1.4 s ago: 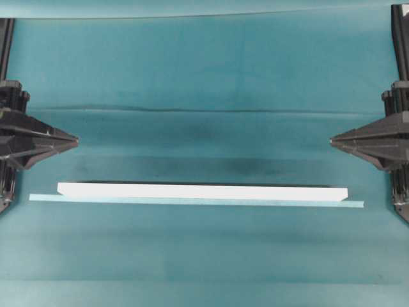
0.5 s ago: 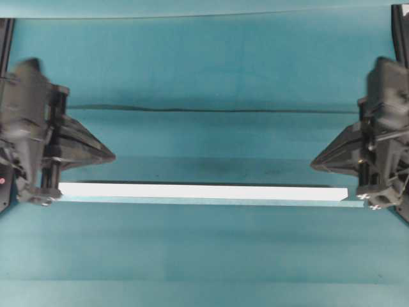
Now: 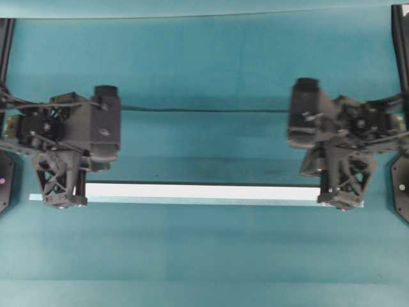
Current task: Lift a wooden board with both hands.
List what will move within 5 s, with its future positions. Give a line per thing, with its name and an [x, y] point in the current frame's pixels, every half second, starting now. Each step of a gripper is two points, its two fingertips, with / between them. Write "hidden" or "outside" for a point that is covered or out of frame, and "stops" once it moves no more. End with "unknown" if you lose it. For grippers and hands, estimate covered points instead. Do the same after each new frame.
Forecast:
long white wooden board: [203, 191] [203, 191] [203, 191] [203, 191] [203, 191] [203, 191] [203, 191] [203, 191] [203, 192] [202, 188] [203, 180]
left gripper: [109, 164]/[109, 170] [108, 161]/[107, 178] [108, 158]/[105, 185] [109, 158]/[106, 193] [112, 165]/[109, 200] [113, 172]/[109, 206] [112, 174]/[108, 206] [111, 181]/[109, 199] [111, 183]/[109, 198] [106, 180]/[104, 195] [99, 172]/[97, 188]
right gripper: [300, 169]/[300, 175] [299, 163]/[300, 181] [299, 158]/[300, 186] [295, 158]/[297, 194] [292, 168]/[293, 203] [291, 174]/[292, 207] [290, 176]/[290, 208] [290, 184]/[290, 201] [290, 186]/[290, 200] [292, 182]/[292, 196] [299, 173]/[299, 189]

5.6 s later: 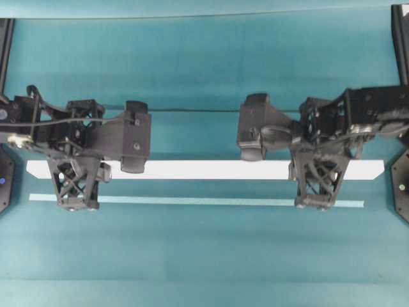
long white wooden board: [205, 169] [206, 162] [207, 153] [208, 140] [208, 133] [207, 132] [206, 134] [204, 149] [203, 160] [203, 171] [202, 180]
left gripper: [91, 161]/[89, 178] [85, 153]/[82, 171] [76, 142]/[74, 163] [65, 129]/[61, 151] [58, 121]/[54, 146] [55, 120]/[52, 145] [57, 122]/[54, 147] [76, 139]/[74, 161] [88, 151]/[86, 171] [100, 163]/[98, 181] [109, 173]/[108, 188]
right gripper: [309, 161]/[307, 179] [316, 153]/[314, 172] [326, 144]/[325, 164] [340, 130]/[339, 153] [348, 121]/[348, 146] [348, 121]/[347, 146] [345, 122]/[343, 147] [327, 138]/[326, 160] [314, 150]/[313, 169] [300, 162]/[299, 179] [291, 172]/[290, 187]

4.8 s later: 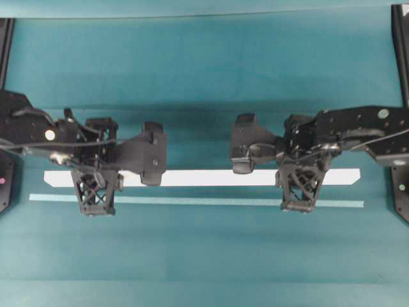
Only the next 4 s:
long white wooden board: [202, 178] [202, 183] [201, 188] [201, 192] stops
left gripper: [107, 171]/[106, 187] [112, 176]/[111, 190] [115, 181]/[114, 195] [116, 184]/[114, 198] [116, 183]/[114, 197] [115, 183]/[113, 198] [115, 184]/[112, 198] [115, 180]/[112, 201] [113, 173]/[108, 206]
right gripper: [292, 169]/[291, 185] [289, 176]/[288, 190] [287, 182]/[286, 196] [286, 186]/[286, 199] [286, 185]/[286, 199] [287, 185]/[286, 199] [287, 184]/[286, 200] [286, 172]/[284, 205] [284, 171]/[282, 205]

